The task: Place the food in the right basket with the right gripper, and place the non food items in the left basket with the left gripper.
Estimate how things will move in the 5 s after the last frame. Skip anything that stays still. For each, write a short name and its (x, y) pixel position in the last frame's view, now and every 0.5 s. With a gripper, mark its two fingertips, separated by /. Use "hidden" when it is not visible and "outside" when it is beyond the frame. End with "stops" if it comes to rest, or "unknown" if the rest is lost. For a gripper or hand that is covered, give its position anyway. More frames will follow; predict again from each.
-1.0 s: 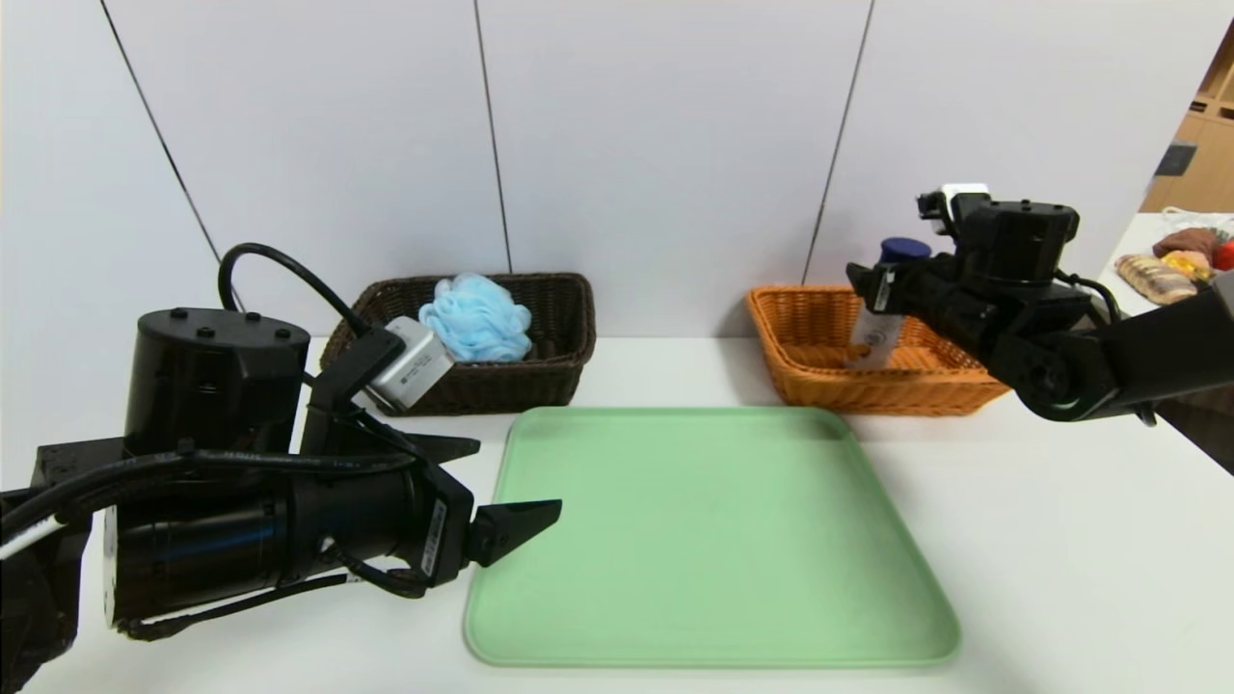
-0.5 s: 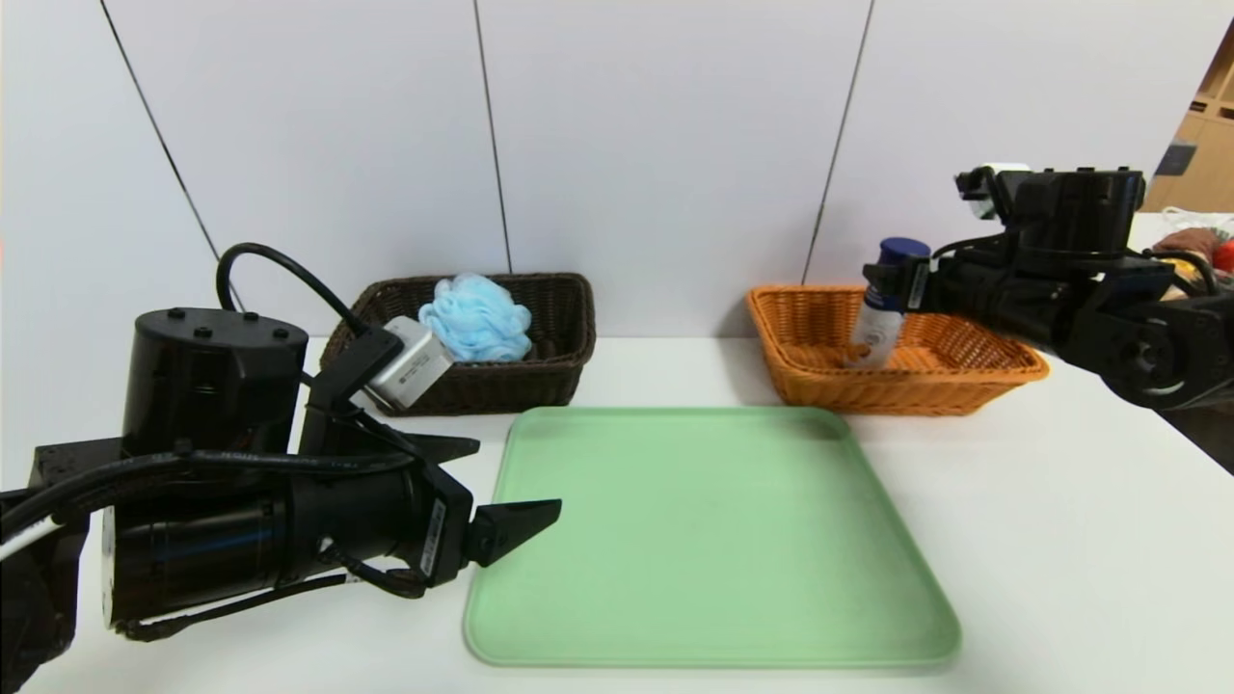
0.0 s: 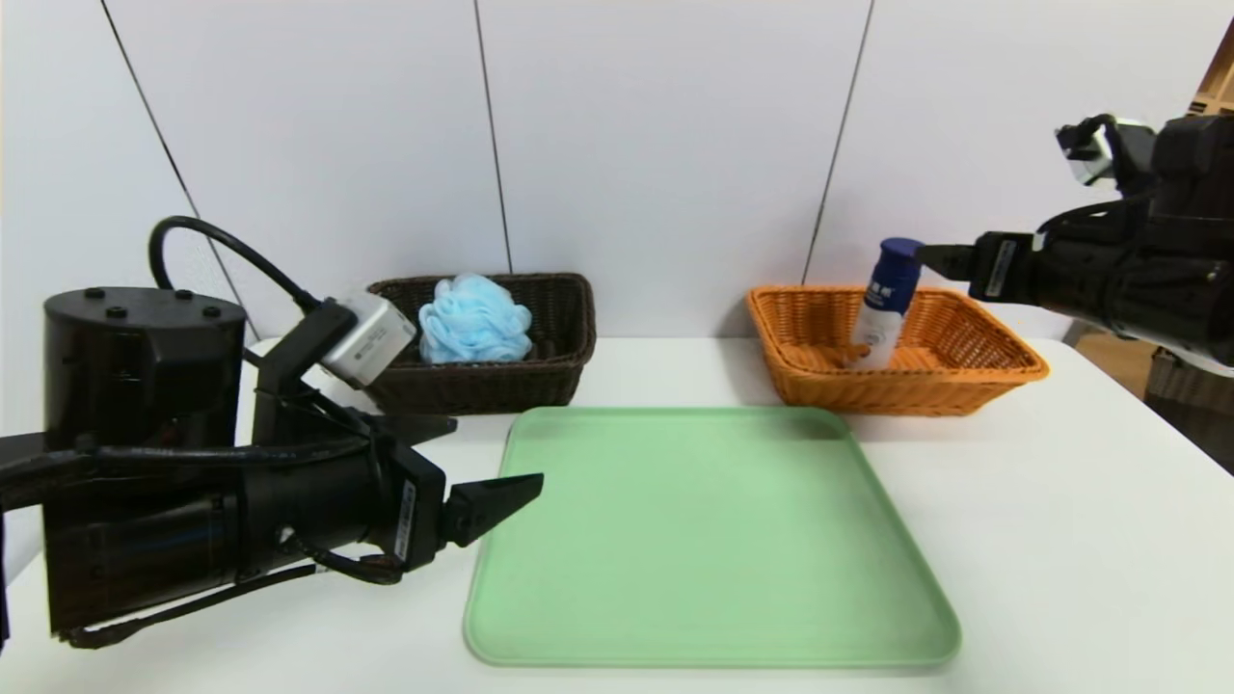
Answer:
robot's left gripper: (452, 428)/(538, 478) (346, 398)/(445, 446) (200, 427)/(315, 474) (18, 506)/(154, 555) outside/(45, 602) outside outside outside outside outside outside
robot's right gripper: (938, 247)/(1039, 253) (1076, 278)/(1208, 284) outside outside outside outside outside outside outside outside outside

